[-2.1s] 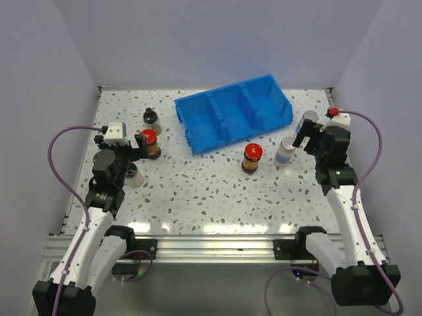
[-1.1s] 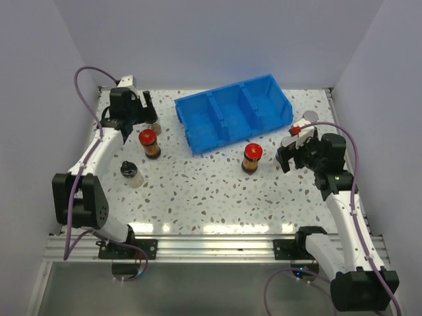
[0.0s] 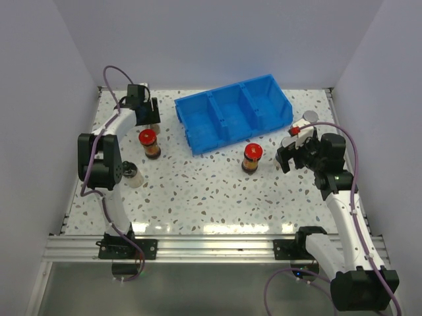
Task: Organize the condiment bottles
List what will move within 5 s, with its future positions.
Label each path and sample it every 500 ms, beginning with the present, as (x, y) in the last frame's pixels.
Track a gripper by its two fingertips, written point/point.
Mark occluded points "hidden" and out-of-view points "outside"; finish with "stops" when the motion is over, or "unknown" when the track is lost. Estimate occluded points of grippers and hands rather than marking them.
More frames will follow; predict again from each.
black-capped bottle of brown spice: (152, 122) (157, 103) (189, 87) (198, 103) (199, 107) (200, 111) stops
robot's left gripper: (143, 123)/(158, 121) (144, 99)/(160, 98) (184, 84)/(198, 86) (191, 102)/(205, 104) (191, 111)/(205, 114) (190, 109)/(206, 112) (164, 99)/(187, 105) (127, 125)/(154, 127) (86, 145)/(113, 131) (68, 155)/(92, 135) (65, 158)/(87, 137)
robot's right gripper: (277, 157)/(297, 143) (277, 157)/(297, 143) (277, 157)/(297, 143) (277, 157)/(297, 143) (277, 157)/(297, 143) (277, 157)/(297, 143) (271, 162)/(288, 144) (231, 170)/(232, 144) (156, 186)/(158, 165) (132, 185)/(143, 165) (123, 176)/(133, 163)

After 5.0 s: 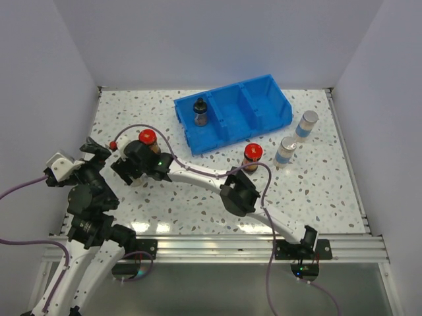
black-capped bottle of white spice: (132, 174) (141, 182) (171, 155) (191, 130) (202, 120) (203, 126) (204, 131) stops
robot's left gripper: (65, 158)/(87, 137) (66, 156)/(89, 136) (70, 151)/(95, 134) (77, 146)/(104, 131) (82, 143)/(110, 131) (85, 141)/(113, 130) (89, 140)/(117, 130) (100, 137)/(128, 129) (126, 135)/(151, 131) (134, 146)/(156, 141) (140, 143)/(161, 139)
robot's right gripper: (122, 177)/(134, 162) (136, 190)/(139, 175) (164, 162)/(167, 146) (190, 120)/(199, 108) (193, 122)/(203, 112) (194, 127)/(203, 117) (193, 133)/(205, 119) (197, 122)/(209, 105) (245, 153)/(259, 133) (261, 160)/(278, 142) (262, 159)/(279, 141)

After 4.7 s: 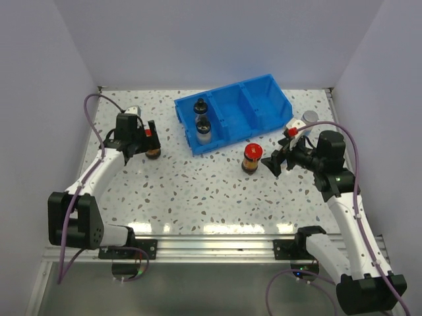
red-lidded sauce jar: (150, 144) (150, 144) (155, 144) (190, 107) (219, 96) (232, 97) (230, 103) (229, 106) stops
robot's left gripper: (137, 148)/(158, 143) (140, 141)/(161, 137) (144, 141)/(160, 140) (184, 95)/(202, 98) (217, 88)/(233, 90) (227, 87)/(242, 87) (222, 93)/(237, 93) (221, 97)/(236, 99) (224, 93)/(241, 95) (211, 71)/(234, 76) (164, 114)/(189, 122)

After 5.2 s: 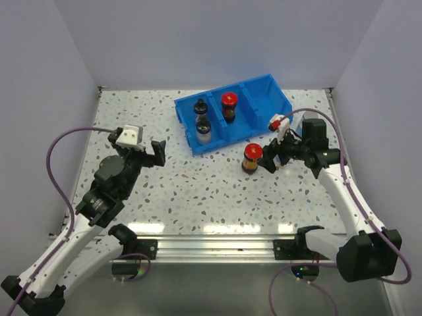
red-lidded sauce jar: (251, 159) (251, 159) (251, 159) (251, 159) (245, 124) (234, 112) (236, 120) stops
robot's left gripper: (138, 136)/(165, 141) (132, 146)/(159, 150) stops
robot's right gripper: (257, 162)/(270, 145) (245, 159)/(259, 143) (245, 161)/(260, 147) (246, 162)/(257, 152) (240, 127)/(252, 116) (229, 114)/(242, 105) (229, 124)/(243, 114) (233, 113)/(250, 99) (284, 134)/(307, 124) (294, 145)/(318, 137) (287, 148)/(308, 142)

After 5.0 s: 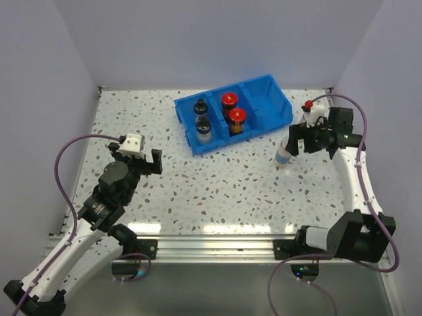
silver-capped shaker with blue label: (285, 152) (285, 152) (285, 144) (282, 106) (267, 96) (260, 93) stops
robot's right gripper: (286, 148)/(307, 142) (277, 152)/(295, 146) (279, 147)/(292, 143) (278, 101)/(291, 96) (263, 94)/(275, 90) (253, 96)/(270, 90) (263, 94)/(283, 85) (291, 122)/(313, 117) (298, 128)/(320, 129) (298, 119)/(318, 122) (300, 121)/(314, 123)

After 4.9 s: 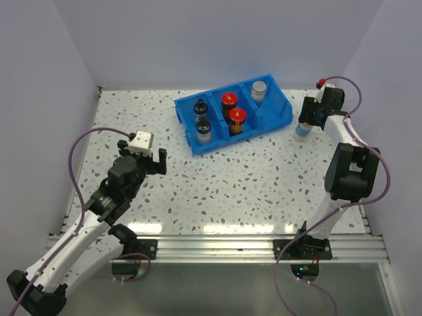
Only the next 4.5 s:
silver-capped shaker with blue label: (305, 126) (303, 126) (280, 111) (268, 107) stops
robot's left gripper: (140, 147)/(165, 152) (139, 147)/(165, 152) (139, 147)/(165, 152) (140, 147)/(165, 152) (139, 147)/(165, 152) (138, 147)/(164, 152) (133, 147)/(160, 151) (115, 149)/(141, 146) (113, 147)/(140, 144) (120, 146)/(146, 145)
robot's right gripper: (300, 119)/(314, 121) (296, 123)/(310, 123) (270, 108)/(284, 103) (261, 103)/(274, 99) (257, 109)/(271, 105) (260, 110)/(280, 101) (272, 131)/(294, 122) (294, 147)/(322, 145) (309, 145)/(336, 151) (315, 146)/(342, 154)

